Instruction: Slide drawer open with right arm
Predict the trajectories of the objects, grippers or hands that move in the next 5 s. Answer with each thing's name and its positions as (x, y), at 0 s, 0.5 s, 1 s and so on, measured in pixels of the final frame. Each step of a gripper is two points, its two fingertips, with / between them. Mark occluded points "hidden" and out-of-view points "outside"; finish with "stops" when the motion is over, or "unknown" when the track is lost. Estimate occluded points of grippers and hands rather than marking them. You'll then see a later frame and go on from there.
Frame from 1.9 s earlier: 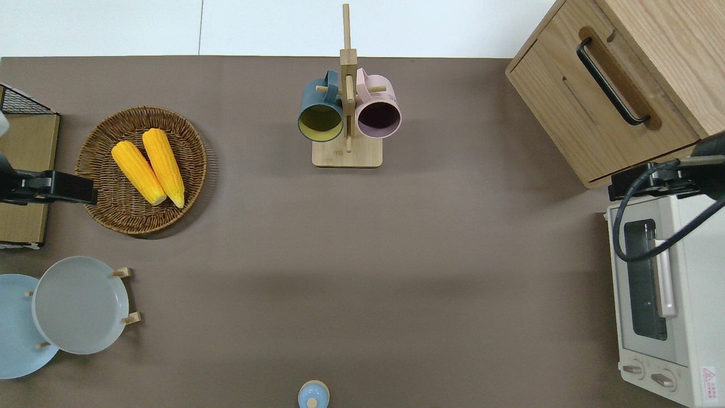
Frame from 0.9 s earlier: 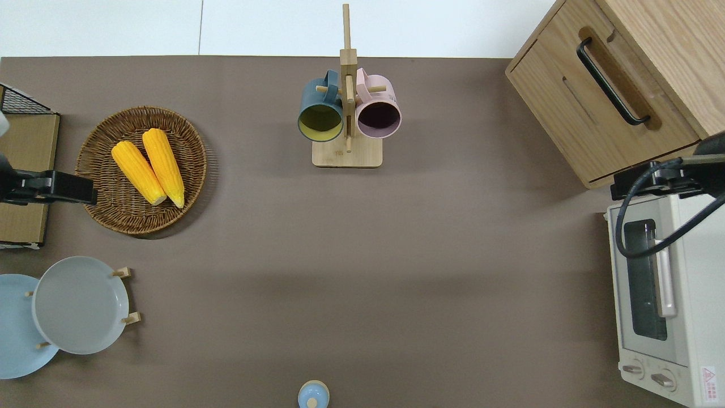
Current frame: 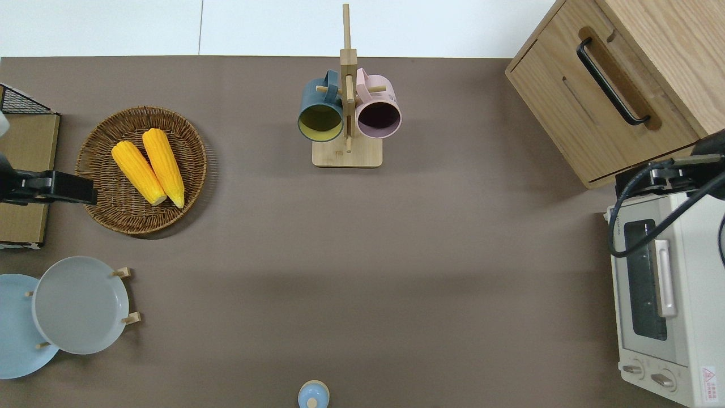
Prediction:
robot's right gripper: (690, 189)/(625, 192) (697, 184)/(628, 191) (692, 158)/(620, 176) (678, 122)/(610, 151) (658, 91)/(601, 129) (627, 87)/(583, 122) (621, 73)/(585, 106) (618, 65)/(588, 96) (634, 65)/(601, 91) (638, 66)/(603, 89) (621, 73)/(612, 80)

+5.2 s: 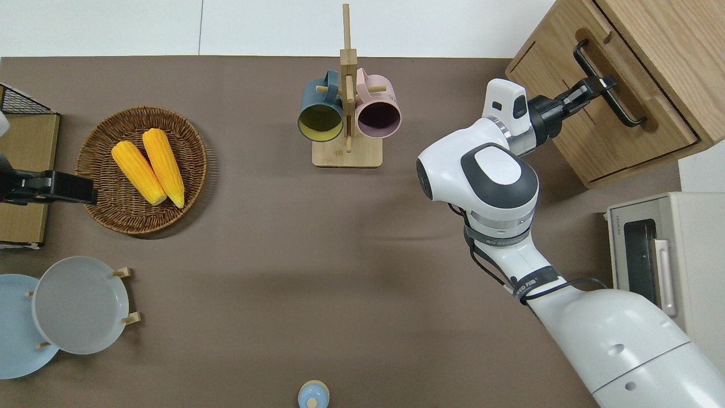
wooden drawer with black handle: (675, 52) (672, 54) (655, 63) (622, 81) (605, 90) (591, 98) (577, 106) (565, 112) (558, 116) stops
small green carton: hidden hidden (640, 86) (609, 105) (592, 116) (578, 124) (564, 132) (551, 139) (544, 143) stops
robot's right gripper: (616, 76)/(610, 81) (609, 80)/(603, 85) (578, 98)/(572, 103) (556, 112)/(551, 116) (530, 126)/(526, 131) (504, 141)/(500, 145) (482, 155)/(479, 158) (482, 155)/(479, 158) (468, 155)/(462, 163) (464, 153)/(450, 171) (464, 163)/(434, 180)

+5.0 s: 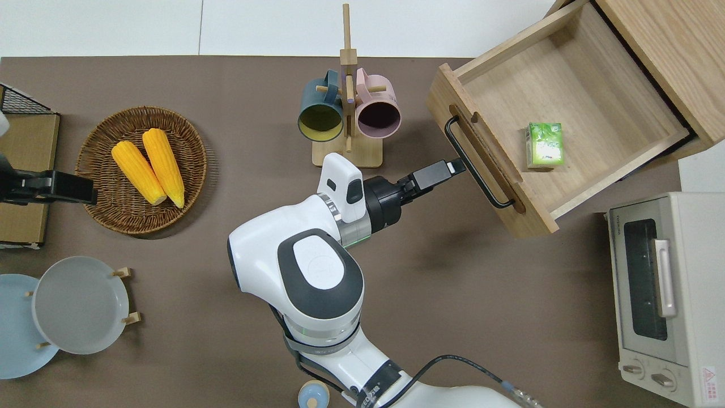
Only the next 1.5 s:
robot's right gripper: (464, 163)/(434, 180) (508, 165)/(453, 178) (578, 179)/(509, 177) (650, 171)/(584, 164)

